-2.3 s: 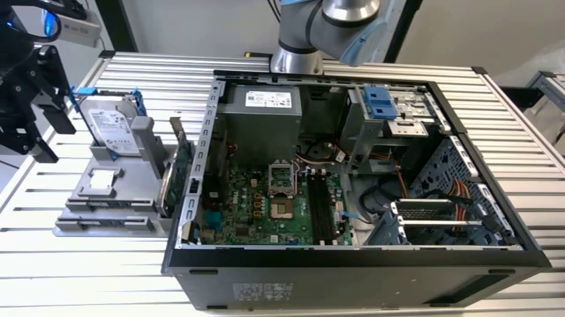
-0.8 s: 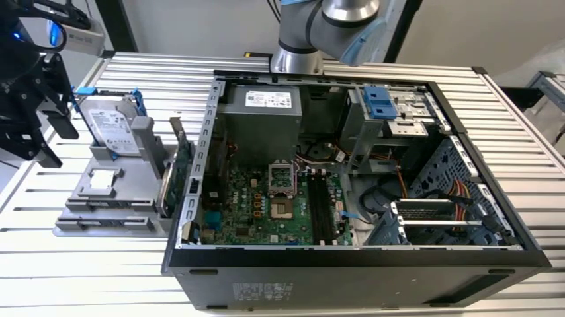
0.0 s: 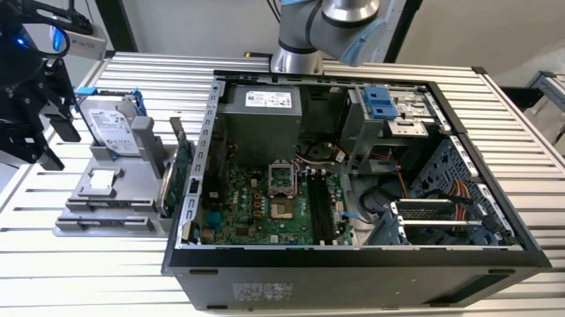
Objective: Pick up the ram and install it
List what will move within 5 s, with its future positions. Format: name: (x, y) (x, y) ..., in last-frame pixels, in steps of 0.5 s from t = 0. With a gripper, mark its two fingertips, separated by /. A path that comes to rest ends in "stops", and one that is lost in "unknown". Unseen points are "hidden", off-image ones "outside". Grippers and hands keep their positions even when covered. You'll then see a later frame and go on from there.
gripper: (74, 124)/(44, 176) (75, 126)/(45, 177) (77, 129)/(47, 180) (79, 131)/(50, 182) (80, 134)/(52, 185) (82, 136)/(54, 187) (83, 138)/(55, 189) (84, 141)/(57, 191) (86, 143)/(59, 193) (87, 145)/(61, 195) (88, 147)/(62, 197)

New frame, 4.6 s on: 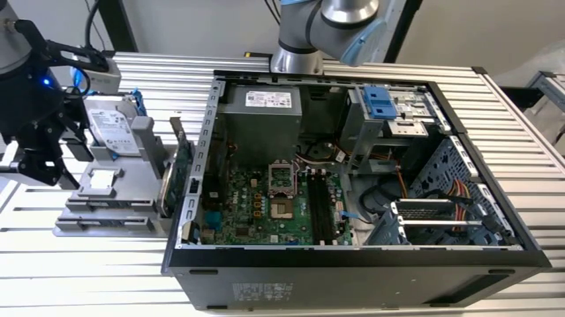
gripper: (87, 145)/(61, 195) (88, 147)/(63, 197) (90, 149)/(64, 199) (91, 151)/(66, 201) (92, 153)/(68, 203) (93, 155)/(69, 205) (94, 157)/(71, 206) (96, 159)/(72, 208) (97, 161)/(73, 210) stops

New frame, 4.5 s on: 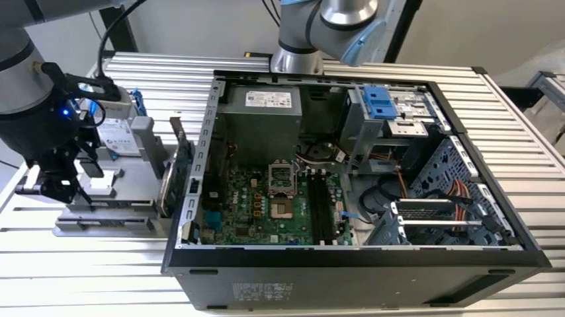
gripper: (98, 162)/(75, 211) (98, 164)/(76, 213) (99, 166)/(77, 215) (100, 169)/(78, 218) (102, 171)/(80, 220) (102, 174)/(80, 223) (102, 178)/(81, 227) (103, 181)/(82, 230) (105, 183)/(84, 232) (106, 185)/(85, 234) (107, 187)/(87, 236)

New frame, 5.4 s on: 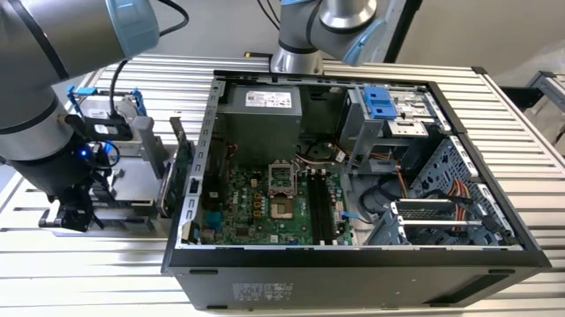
gripper: (108, 189)/(88, 238) (109, 191)/(90, 239) (111, 193)/(91, 241) (111, 194)/(92, 242) (111, 196)/(92, 244) (111, 197)/(92, 246) (112, 198)/(93, 246) (112, 199)/(93, 247) (110, 207)/(98, 240) (106, 225)/(106, 225) (107, 225)/(107, 225)

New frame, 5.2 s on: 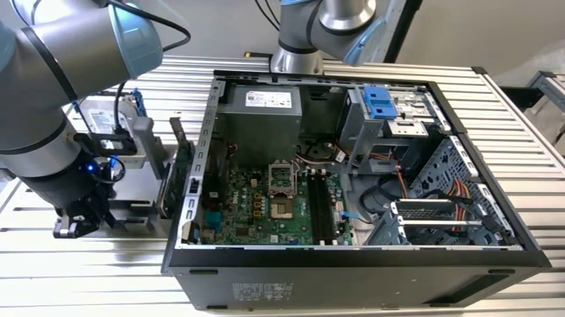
RAM stick: (104, 224) (104, 224) (104, 224) (104, 224) (104, 224) (102, 221) (99, 218) (96, 214) (93, 211) (90, 208) (88, 205)
gripper: (107, 225)/(107, 225) (107, 225)/(107, 225) (107, 226)/(107, 226) (107, 226)/(107, 226) (106, 225)/(106, 225) (104, 222)/(104, 222) (102, 219)/(102, 219) (99, 216)/(99, 216) (96, 212)/(96, 212) (94, 209)/(94, 209) (91, 206)/(91, 206)

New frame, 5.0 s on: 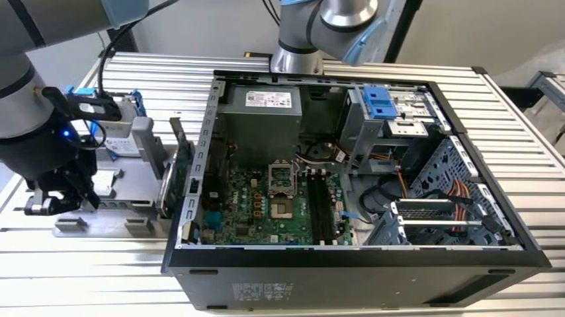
RAM stick: (88, 205) (85, 202) (82, 198) (79, 195) (77, 191) (74, 188) (71, 184) (68, 179) (64, 174) (60, 169) (56, 164)
gripper: (91, 206)/(91, 206) (88, 202)/(88, 202) (85, 198)/(85, 198) (82, 195)/(82, 195) (79, 191)/(79, 191) (76, 187)/(76, 187) (73, 184)/(73, 184) (69, 179)/(69, 179) (66, 175)/(66, 175) (62, 170)/(62, 170) (57, 165)/(57, 165)

